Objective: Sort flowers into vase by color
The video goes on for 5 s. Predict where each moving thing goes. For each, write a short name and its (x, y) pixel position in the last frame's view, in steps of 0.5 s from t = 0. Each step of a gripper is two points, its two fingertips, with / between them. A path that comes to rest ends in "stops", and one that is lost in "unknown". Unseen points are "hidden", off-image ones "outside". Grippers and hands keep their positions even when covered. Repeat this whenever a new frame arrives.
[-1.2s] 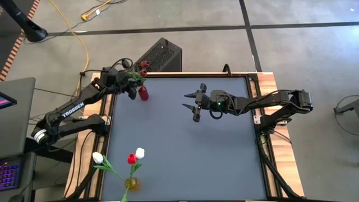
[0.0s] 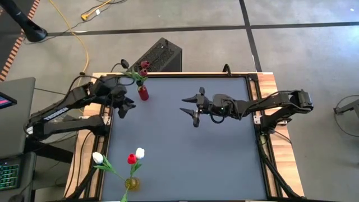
robot's left gripper: (134, 102)/(135, 106) (140, 109)/(140, 114) (146, 118)/(145, 124) (141, 113)/(141, 118) (144, 117)/(143, 122) (143, 116)/(142, 122) (137, 115)/(137, 120) (138, 115)/(138, 120) (141, 118)/(140, 123) stops
robot's right gripper: (179, 108)/(182, 100) (177, 120)/(178, 111) (179, 123)/(179, 114) (182, 119)/(183, 112) (197, 118)/(197, 114) (208, 119)/(208, 119) (215, 115)/(215, 114) (218, 110)/(218, 109) stops

